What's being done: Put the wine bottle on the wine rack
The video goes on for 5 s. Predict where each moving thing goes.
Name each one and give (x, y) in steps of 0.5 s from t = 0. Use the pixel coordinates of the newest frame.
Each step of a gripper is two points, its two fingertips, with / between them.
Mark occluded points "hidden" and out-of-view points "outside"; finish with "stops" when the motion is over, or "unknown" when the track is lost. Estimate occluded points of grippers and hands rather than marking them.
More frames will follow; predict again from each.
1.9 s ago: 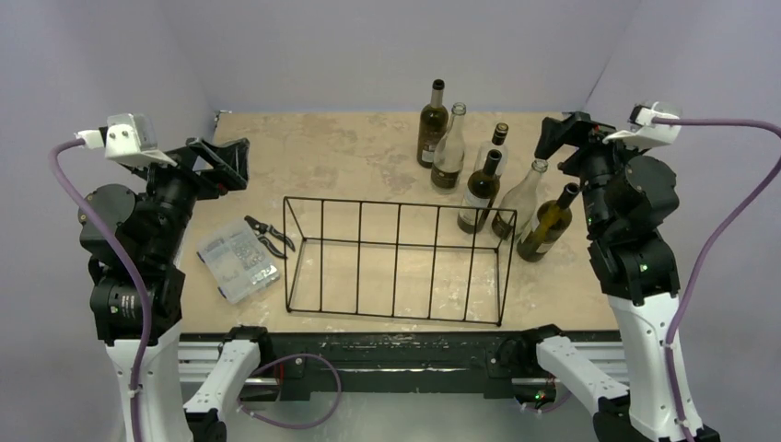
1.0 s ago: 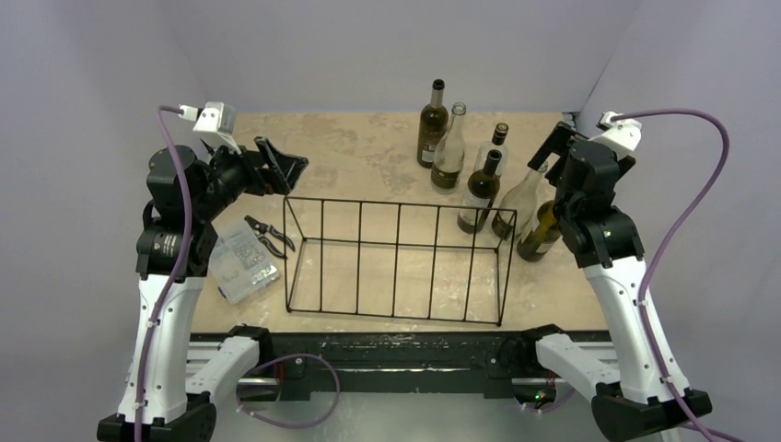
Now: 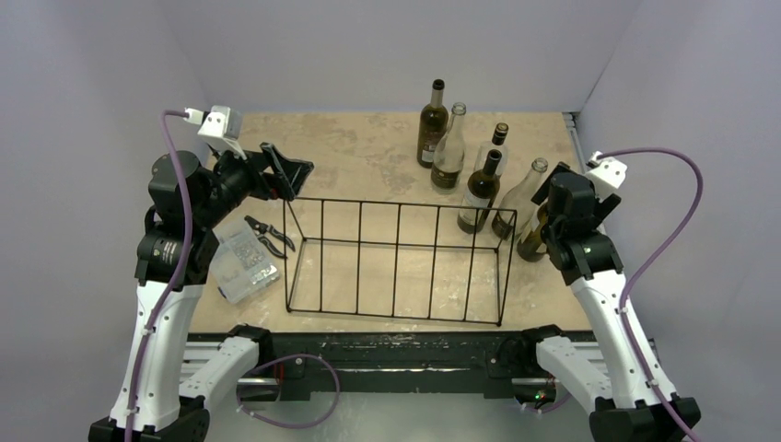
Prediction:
green wine bottle with cream label: (545, 227) (545, 227) (545, 227) (545, 227) (547, 227) (562, 222) (557, 226) (545, 226) (521, 226) (501, 238) (490, 248)
robot's right gripper: (554, 187)/(586, 207) (551, 195)/(576, 210) (555, 197)/(572, 207) (559, 199)/(572, 206) (563, 201)/(574, 208) (581, 194)/(593, 201) (584, 190)/(598, 196) (555, 193)/(569, 194) (541, 191)/(555, 190) (510, 203)/(522, 201) (495, 210)/(506, 208)

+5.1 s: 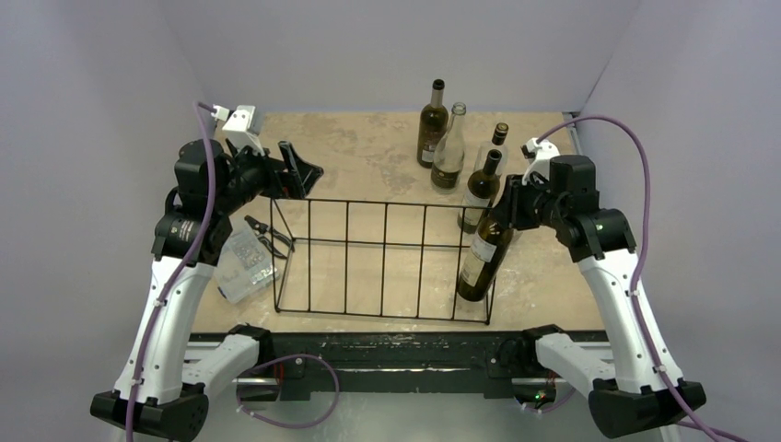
green wine bottle with cream label: (487, 250) (482, 258) (478, 269) stops
robot's right gripper: (492, 213)/(503, 211) (482, 221)/(493, 219) (476, 229)/(486, 228) (475, 231)/(485, 230) (474, 229)/(484, 228) (470, 224)/(486, 223) (473, 219)/(495, 217) (484, 195)/(509, 193) (524, 163)/(561, 169) (522, 157)/(564, 169) (522, 166)/(556, 176)

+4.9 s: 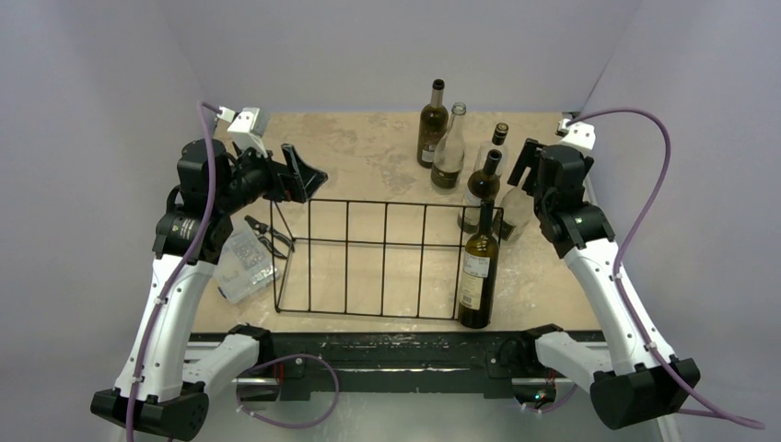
clear bottle with black label: (517, 204) (517, 204) (517, 204) (519, 206) (525, 211) (535, 209) (554, 204) (529, 181) (481, 188) (460, 211) (455, 230)
robot's right gripper: (522, 166)/(557, 177) (516, 174)/(542, 182) (514, 177)/(539, 185) (522, 179)/(540, 185) (529, 188)/(547, 194) (543, 179)/(562, 187) (576, 161)/(596, 169) (556, 133)/(576, 136) (483, 144)/(497, 142) (469, 166)/(480, 164) (462, 190)/(473, 190)

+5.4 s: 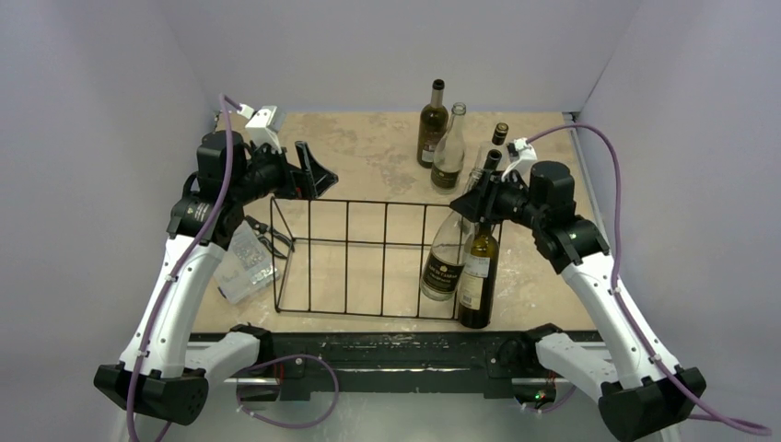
clear bottle with black label: (450, 247) (442, 265) (438, 272) (438, 274) (437, 271) stops
robot's right gripper: (452, 203)/(464, 203) (438, 221)/(451, 219) (429, 229)/(443, 226) (428, 230)/(443, 228) (424, 225)/(443, 223) (423, 211)/(454, 205) (428, 179)/(465, 172) (473, 130)/(515, 137) (483, 122)/(521, 132) (478, 145)/(514, 150) (472, 157)/(503, 159)

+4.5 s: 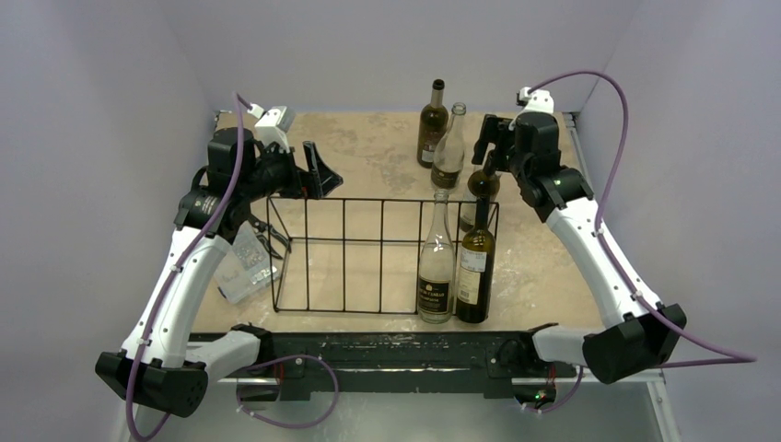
green wine bottle with white label: (480, 197) (480, 197) (480, 197) (480, 197) (480, 198) (480, 189) (467, 167) (438, 154) (411, 175) (396, 214) (399, 249)
robot's left gripper: (311, 175)/(341, 179) (313, 176)/(343, 180) (326, 181)/(355, 188) (325, 180)/(356, 189) (316, 175)/(349, 185) (312, 175)/(346, 184) (311, 174)/(345, 183) (310, 174)/(344, 183) (290, 171)/(328, 178) (268, 170)/(308, 172) (275, 171)/(314, 173)
robot's right gripper: (478, 146)/(513, 150) (472, 158)/(502, 159) (470, 161)/(496, 161) (474, 160)/(490, 160) (480, 160)/(492, 161) (487, 153)/(499, 153) (487, 132)/(499, 133) (467, 102)/(478, 102) (413, 120)/(422, 117) (407, 161)/(415, 158) (395, 198)/(404, 194)

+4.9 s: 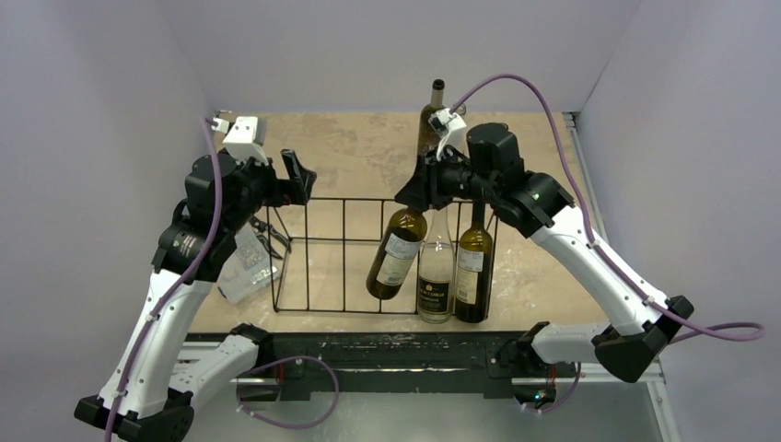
green wine bottle with white label: (399, 248) (403, 260) stops
robot's left gripper: (274, 170)/(313, 173) (279, 171)/(317, 175) (281, 172)/(319, 176) (286, 173)/(323, 177) (295, 176)/(330, 179) stops
robot's right gripper: (397, 196)/(405, 192) (391, 215)/(400, 211) (389, 220)/(398, 216) (383, 218)/(392, 215) (381, 218)/(390, 215) (382, 219)/(401, 211) (385, 212)/(407, 203) (383, 200)/(407, 190) (413, 169)/(443, 158) (474, 145)/(517, 150) (481, 141)/(521, 149)

